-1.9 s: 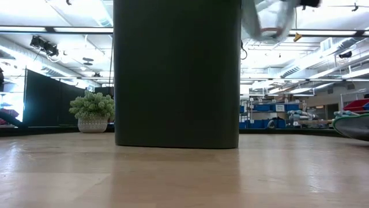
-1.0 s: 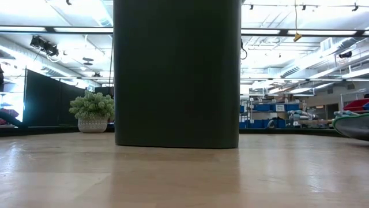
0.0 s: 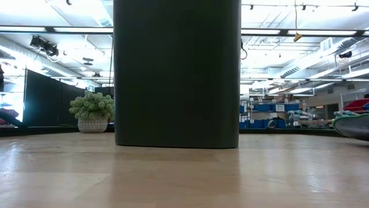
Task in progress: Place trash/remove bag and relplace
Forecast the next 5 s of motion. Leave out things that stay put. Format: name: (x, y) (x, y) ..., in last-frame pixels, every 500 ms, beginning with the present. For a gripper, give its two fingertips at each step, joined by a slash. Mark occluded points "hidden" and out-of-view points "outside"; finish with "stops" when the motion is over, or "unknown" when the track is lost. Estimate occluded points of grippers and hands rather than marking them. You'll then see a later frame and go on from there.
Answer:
robot's left gripper: outside outside outside (179, 2)/outside outside (155, 3)/(155, 3) outside (144, 2)/(144, 2) (142, 15)/(142, 15) (139, 26)/(139, 26) (133, 32)/(133, 32)
robot's right gripper: outside outside outside outside outside outside outside (197, 1)/(201, 9) (208, 1)/(208, 1) (217, 19)/(217, 19) (221, 20)/(221, 20)

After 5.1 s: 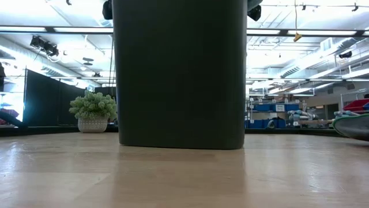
dark green trash bin: (180, 67) (190, 67) (198, 67) (204, 67) (212, 67) (217, 67) stops
light blue trash bag: (199, 9) (201, 7) (203, 6) (206, 6) (211, 6) (213, 6) (213, 6) hidden hidden hidden hidden
robot's left gripper: (135, 28)/(135, 28) (129, 18)/(129, 18) (138, 14)/(138, 14) (148, 14)/(149, 14) (146, 12)/(149, 2) outside outside outside outside outside outside
robot's right gripper: (221, 19)/(221, 19) (222, 12)/(224, 17) outside outside outside outside outside outside outside outside outside

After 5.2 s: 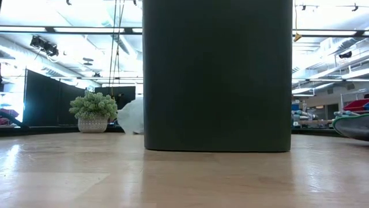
dark green trash bin: (217, 67) (217, 67) (217, 67) (216, 67) (198, 67) (179, 67) (165, 68) (161, 68) (168, 67) (193, 69) (198, 69)
light blue trash bag: hidden hidden hidden (212, 6) hidden hidden hidden hidden hidden (196, 9) (196, 9)

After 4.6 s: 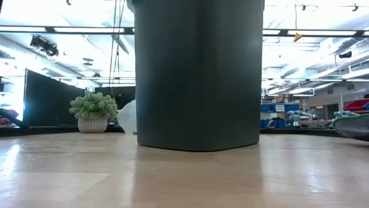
dark green trash bin: (198, 69) (198, 69) (198, 69) (198, 69) (198, 69) (198, 69) (203, 70) (208, 70) (222, 68) (230, 68) (229, 70)
light blue trash bag: (196, 9) (196, 9) (196, 9) (196, 9) (196, 9) (197, 9) (204, 9) (209, 9) (221, 8) (227, 8) (227, 10)
robot's left gripper: outside outside outside outside (216, 3)/outside (219, 13)/(220, 12) (222, 12)/(222, 11) (221, 36)/(221, 35) (214, 37)/(214, 37) (212, 33)/(213, 33) (211, 12)/(211, 12)
robot's right gripper: outside outside outside outside outside outside (274, 7)/(274, 7) (279, 20)/(279, 20) outside outside/(287, 0) outside

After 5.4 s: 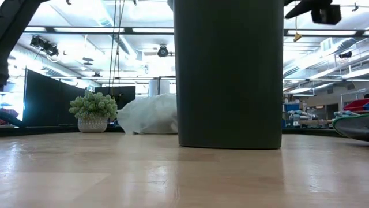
dark green trash bin: (229, 70) (229, 70) (229, 70) (229, 70) (223, 70) (213, 70) stops
light blue trash bag: (227, 10) (227, 10) (228, 10) (229, 10) (223, 11) (213, 12) (211, 13) (211, 13) (211, 14) (212, 16) (213, 18)
robot's left gripper: (199, 12)/(199, 12) (200, 6)/(201, 5) (196, 15)/(197, 11) (197, 25)/(200, 17) (192, 28)/(193, 28) (190, 31)/(190, 31) (190, 38)/(190, 38) (189, 39)/(189, 39) (182, 40)/(182, 40) stops
robot's right gripper: (281, 3)/(284, 14) (277, 8)/(278, 17) (277, 12)/(279, 21) (279, 14)/(280, 23) (277, 19)/(278, 24) (277, 3)/(279, 11) (267, 6)/(271, 22) (262, 12)/(264, 19) (260, 20)/(260, 20) (267, 32)/(267, 32) (263, 46)/(263, 46)

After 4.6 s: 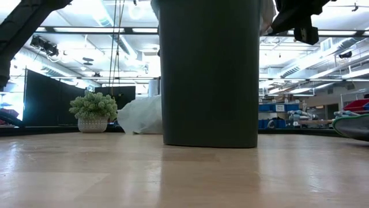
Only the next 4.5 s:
dark green trash bin: (210, 70) (211, 70) (205, 70) (197, 70) (178, 70) (159, 70) (150, 70) (151, 70) (159, 70) (152, 66)
light blue trash bag: (212, 16) (213, 18) (207, 17) (199, 16) (182, 27) (156, 37) (138, 40) (141, 44) (163, 54) (146, 42)
robot's left gripper: (182, 44)/(182, 43) (183, 41)/(183, 41) (182, 40)/(182, 40) (172, 37)/(173, 37) (181, 1)/(181, 1) (166, 4)/(166, 3) outside (163, 1)/(163, 0) (163, 6)/(163, 6) outside
robot's right gripper: (267, 32)/(267, 32) (262, 51)/(262, 51) (257, 66)/(257, 66) (269, 58)/(269, 59) (261, 20)/(261, 24) (259, 16)/(259, 21) (256, 12)/(257, 17) (250, 8)/(251, 13) (241, 7)/(242, 13) outside/(238, 2)

